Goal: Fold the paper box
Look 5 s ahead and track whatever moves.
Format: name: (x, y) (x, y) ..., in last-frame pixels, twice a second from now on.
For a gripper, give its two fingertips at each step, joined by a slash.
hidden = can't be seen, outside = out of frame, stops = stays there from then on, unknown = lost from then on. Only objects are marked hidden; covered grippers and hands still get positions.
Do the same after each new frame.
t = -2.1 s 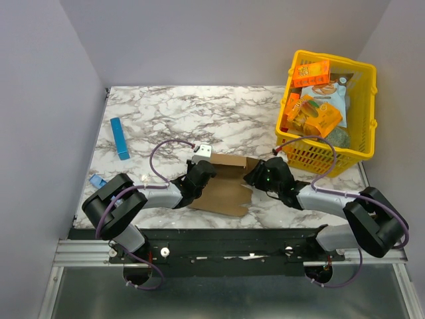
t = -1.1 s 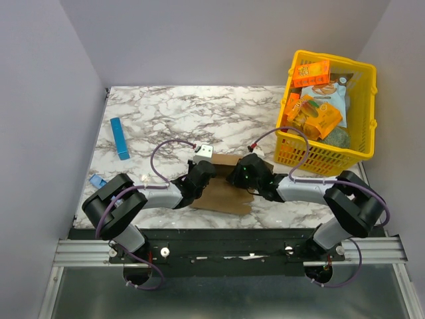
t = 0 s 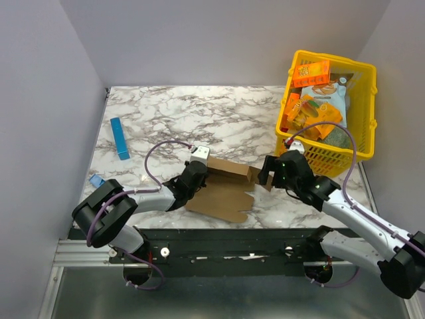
robot's right gripper: (260, 175)/(281, 177) (262, 178)/(270, 177) (255, 180)/(256, 180) (249, 179)/(250, 179) (250, 177)/(250, 177) (244, 176)/(245, 176) (239, 174)/(240, 174) (249, 171)/(267, 173) (251, 182)/(266, 183) (259, 179)/(280, 179) (252, 183)/(258, 183)

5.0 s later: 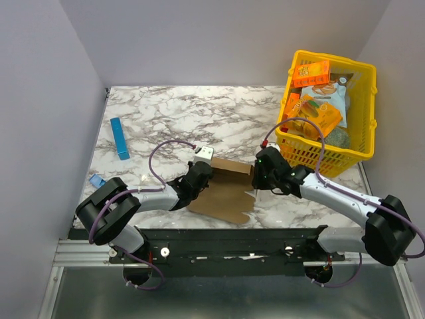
robot's right gripper: (252, 183)/(258, 183) (239, 177)/(247, 178) (235, 178)/(252, 178) (253, 164)/(273, 164) (269, 171)/(288, 172) (250, 182)/(266, 178) (246, 188)/(262, 182) (238, 187)/(253, 179) (234, 182)/(248, 175) (239, 177)/(248, 175) (245, 173)/(253, 173)

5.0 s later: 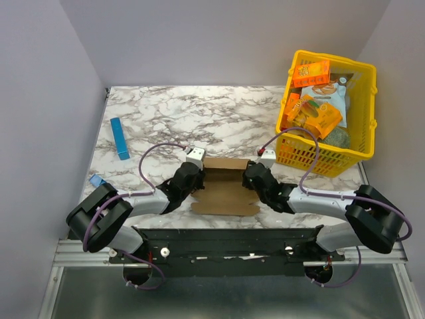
robot's right gripper: (245, 173)/(253, 173) (249, 169)/(255, 170) (252, 170)/(255, 171) (254, 173)/(256, 173) (256, 174)/(258, 175) (258, 174)/(259, 175) (258, 173)/(270, 178) (245, 184)/(266, 182) (229, 172)/(248, 163) (227, 177)/(240, 165) (226, 174)/(234, 167)

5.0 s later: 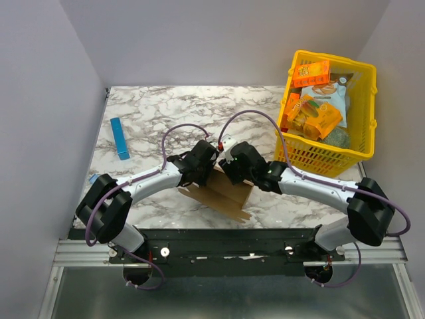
brown cardboard box: (219, 191) (220, 191) (219, 193) (226, 187) (226, 181) (226, 179) (228, 180) (226, 178) (225, 176) stops
robot's left gripper: (205, 179)/(205, 179) (206, 179)/(206, 179) (209, 163)/(222, 170) (197, 150)/(216, 158) (172, 140)/(194, 143) (172, 168)/(191, 165) (191, 164)/(207, 162) (217, 149)/(231, 150) (188, 120)/(207, 122) (205, 140)/(219, 154) (223, 153)/(227, 158)
robot's right gripper: (226, 174)/(234, 167) (230, 183)/(239, 175) (233, 182)/(240, 177) (239, 185)/(241, 184) (234, 186)/(240, 186) (236, 181)/(254, 182) (248, 191)/(265, 193) (225, 199)/(241, 197) (232, 176)/(251, 171) (243, 163)/(262, 158) (248, 170)/(267, 165)

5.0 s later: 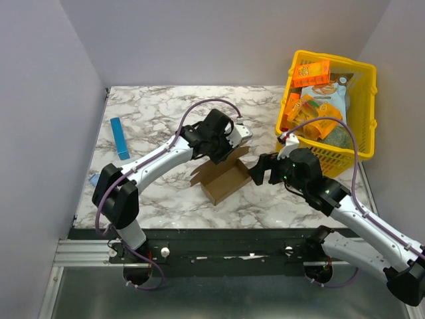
brown cardboard box: (223, 175) (220, 184) (220, 185) (220, 184) (220, 173) (221, 162) (221, 158) stops
robot's left gripper: (224, 157)/(225, 159) (221, 164)/(223, 172) (206, 141)/(218, 162) (177, 155)/(197, 167) (175, 167)/(195, 174) (186, 154)/(205, 161) (176, 142)/(192, 148) (188, 133)/(201, 143) (192, 132)/(204, 141) (196, 134)/(202, 139) (203, 138)/(204, 139)
robot's right gripper: (249, 171)/(268, 165) (251, 176)/(271, 171) (248, 173)/(267, 165) (238, 170)/(252, 157) (241, 169)/(245, 165) (246, 166)/(246, 166) (249, 164)/(249, 164) stops

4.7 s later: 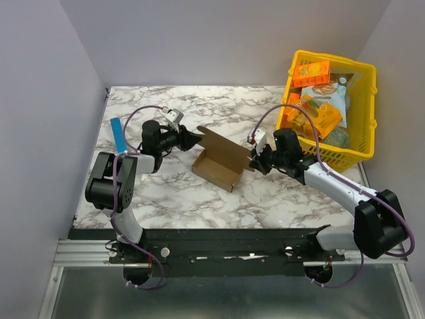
brown cardboard box: (222, 159) (224, 159) (227, 158) (228, 159) (228, 161) (227, 164) (225, 169) (222, 173) stops
robot's left gripper: (198, 135)/(201, 137) (206, 140)/(206, 140) (209, 145)/(209, 145) (209, 154)/(209, 154) (209, 156)/(209, 156) (208, 159)/(208, 159) (204, 167)/(204, 167) (200, 170)/(200, 170) stops
robot's right gripper: (249, 165)/(249, 165) (252, 163)/(252, 163) (255, 161)/(255, 161) (255, 158)/(255, 158) (252, 158)/(252, 158) (250, 159)/(250, 159) (248, 166)/(250, 167) (243, 178)/(259, 179) (235, 206)/(251, 196) (219, 158)/(241, 150) (210, 160)/(233, 157)

